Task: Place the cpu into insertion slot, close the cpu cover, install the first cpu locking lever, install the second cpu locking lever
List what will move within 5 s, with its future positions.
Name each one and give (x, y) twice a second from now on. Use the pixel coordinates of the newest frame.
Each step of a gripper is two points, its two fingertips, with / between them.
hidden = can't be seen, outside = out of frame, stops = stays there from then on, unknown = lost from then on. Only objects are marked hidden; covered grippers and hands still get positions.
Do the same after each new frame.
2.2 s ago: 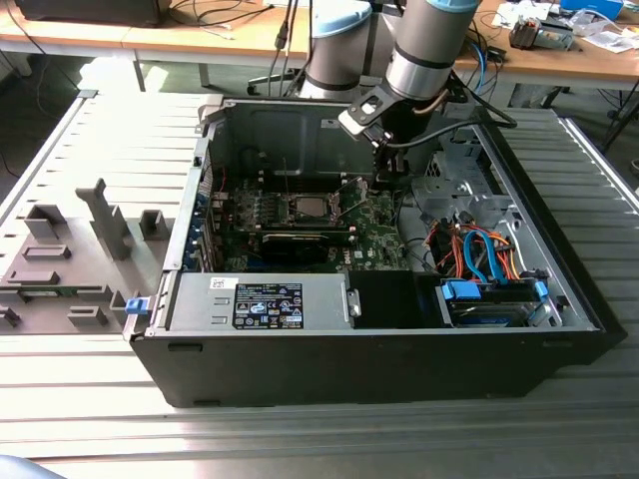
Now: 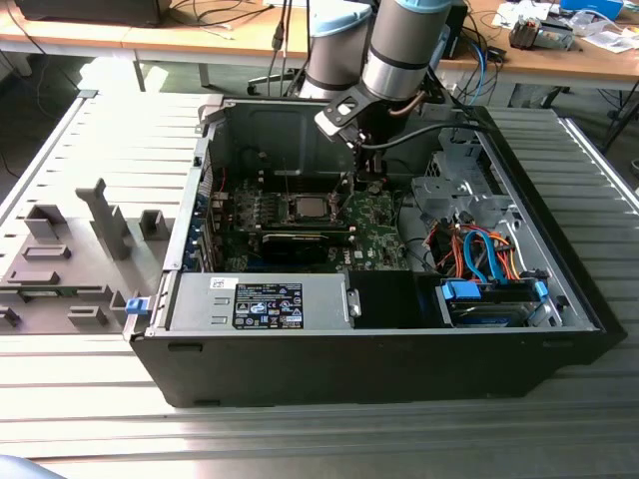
metal CPU socket cover: (342, 195) (339, 194) (336, 194) (333, 194) (331, 194) (329, 194) stops
gripper: (357, 189)/(357, 188) (355, 189)/(355, 188) (350, 189)/(350, 188) (341, 189)/(340, 188) (332, 188)/(332, 188) (330, 188)/(330, 188) (327, 188)/(327, 188) stops

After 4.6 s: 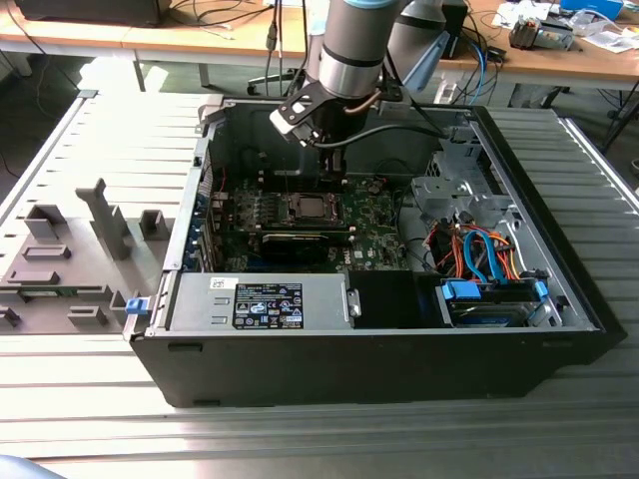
metal CPU socket cover: (326, 195) (325, 195) (324, 195) (323, 195) (321, 196) (319, 197) (318, 197) (317, 198) stops
gripper: (324, 188)/(324, 188) (323, 188)/(323, 188) (321, 188)/(321, 188) (320, 188)/(320, 188) (317, 188)/(317, 188) (314, 192)/(314, 191) (312, 194)/(312, 194) (310, 196)/(310, 195) (309, 198)/(309, 197) stops

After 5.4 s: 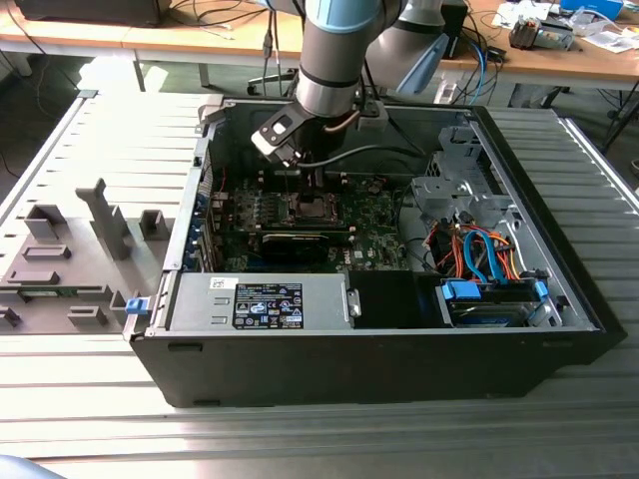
gripper: (307, 201)/(307, 201) (306, 203)/(306, 203) (306, 205)/(306, 205) (304, 206)/(304, 206) (303, 206)/(303, 206) (299, 207)/(299, 206) (299, 207)/(299, 207) (299, 205)/(299, 204) (300, 201)/(300, 200) (301, 194)/(301, 194) (301, 190)/(301, 189)

